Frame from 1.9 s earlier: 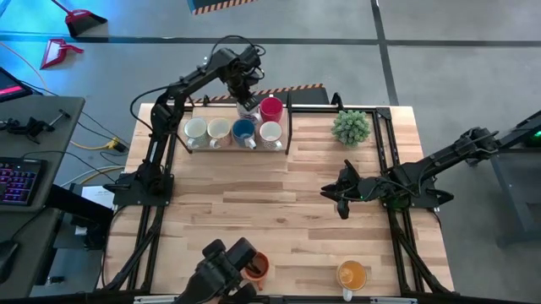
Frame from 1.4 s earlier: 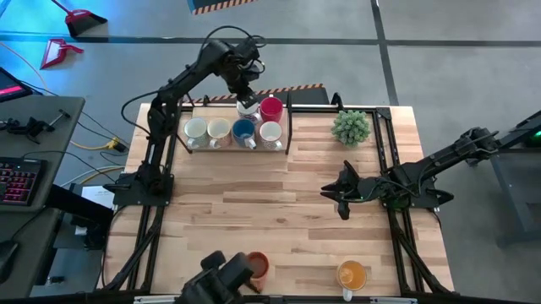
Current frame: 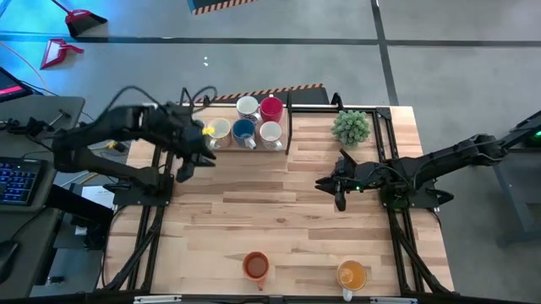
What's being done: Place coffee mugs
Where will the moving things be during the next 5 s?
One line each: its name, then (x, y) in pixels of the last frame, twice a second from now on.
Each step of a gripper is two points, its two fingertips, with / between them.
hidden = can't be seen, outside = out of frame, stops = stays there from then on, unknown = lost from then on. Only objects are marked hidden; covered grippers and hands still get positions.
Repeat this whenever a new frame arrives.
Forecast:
white mug with orange interior: (351, 277) (351, 277) (351, 277) (351, 277) (351, 277) (351, 277) (351, 277) (351, 277) (351, 277) (348, 274) (343, 265)
robot's left gripper: (215, 158)/(215, 163) (230, 178)/(229, 183) (244, 164)/(243, 169) stops
robot's right gripper: (315, 186)/(315, 183) (313, 183)/(313, 180) (310, 179)/(310, 175) (311, 180)/(310, 177) (338, 203)/(338, 199) (347, 241)/(348, 237) (353, 269)/(353, 265) (349, 268)/(350, 260) (347, 268)/(348, 260) (345, 265)/(345, 259) (340, 250)/(340, 250)

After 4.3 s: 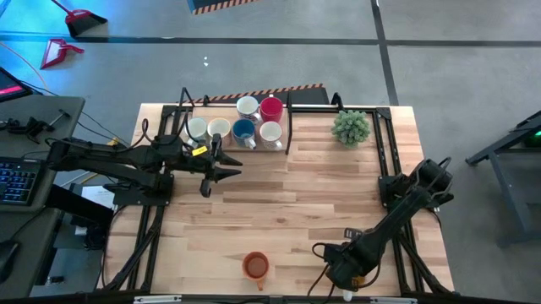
white mug with orange interior: (351, 277) (345, 269) (329, 249) (296, 212) (289, 192) stops
robot's right gripper: (346, 267)/(347, 260) (345, 257)/(345, 257) (328, 235)/(328, 235) (297, 203)/(297, 203) (292, 184)/(292, 184) (298, 191)/(298, 191) (296, 187)/(296, 187) (296, 185)/(296, 185) (292, 186)/(296, 184) (292, 177)/(296, 175) (287, 191)/(289, 187)

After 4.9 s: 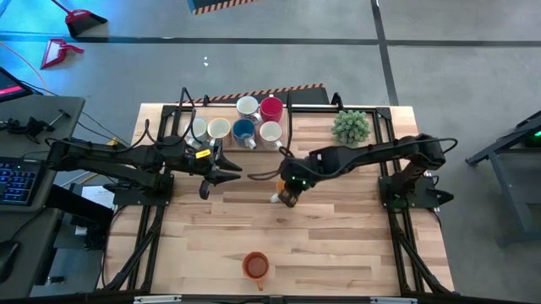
white mug with orange interior: (287, 191) (287, 191) hidden hidden hidden hidden (300, 185) (300, 189) stops
robot's right gripper: (285, 188)/(288, 184) (286, 195)/(287, 190) (286, 200)/(287, 195) (286, 202)/(287, 198) (286, 200)/(287, 198) (281, 198)/(282, 198) (290, 190)/(290, 190) (286, 195)/(286, 195) (287, 196)/(287, 196) (283, 199)/(287, 198) (282, 195)/(287, 192)

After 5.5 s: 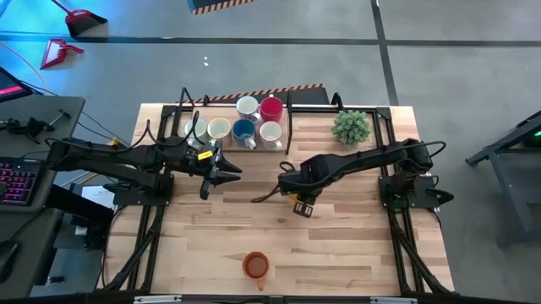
white mug with orange interior: (298, 191) (298, 191) (298, 191) hidden hidden hidden hidden hidden (291, 186) (289, 185) hidden
robot's right gripper: (305, 196)/(307, 190) (300, 199)/(300, 192) (298, 201)/(298, 195) (299, 201)/(300, 195) (298, 203)/(298, 197) (296, 205)/(296, 199) (293, 204)/(293, 203) (277, 199)/(277, 199) (278, 194)/(278, 194) (277, 194)/(277, 194) (272, 193)/(275, 191)

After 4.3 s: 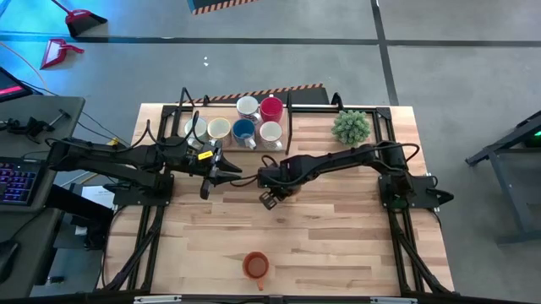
robot's right gripper: (277, 194)/(277, 194) (274, 194)/(276, 192) (275, 189)/(279, 186) (284, 188)/(287, 184) (300, 193)/(301, 188) (289, 199)/(290, 190) (291, 199)/(291, 190) (289, 204)/(289, 195) (289, 202)/(289, 201) (273, 199)/(273, 199) (273, 195)/(273, 195)

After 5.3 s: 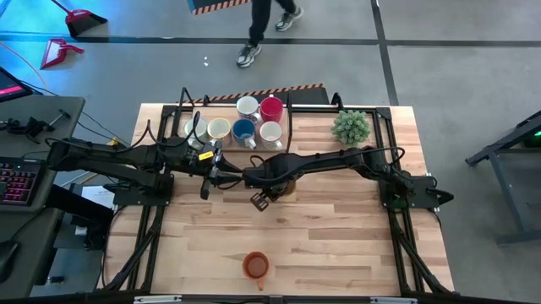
white mug with orange interior: (284, 183) (289, 193) (288, 205) (285, 205) (282, 206) (282, 206) (281, 206) hidden (281, 206) stops
robot's right gripper: (273, 195)/(273, 195) (279, 205)/(279, 205) (280, 219)/(280, 219) (276, 219)/(276, 219) (272, 217)/(273, 216) (274, 217)/(277, 213) (282, 210)/(286, 205) (282, 209)/(285, 203) (307, 162)/(312, 156) (318, 180)/(320, 176) (316, 183)/(317, 177)

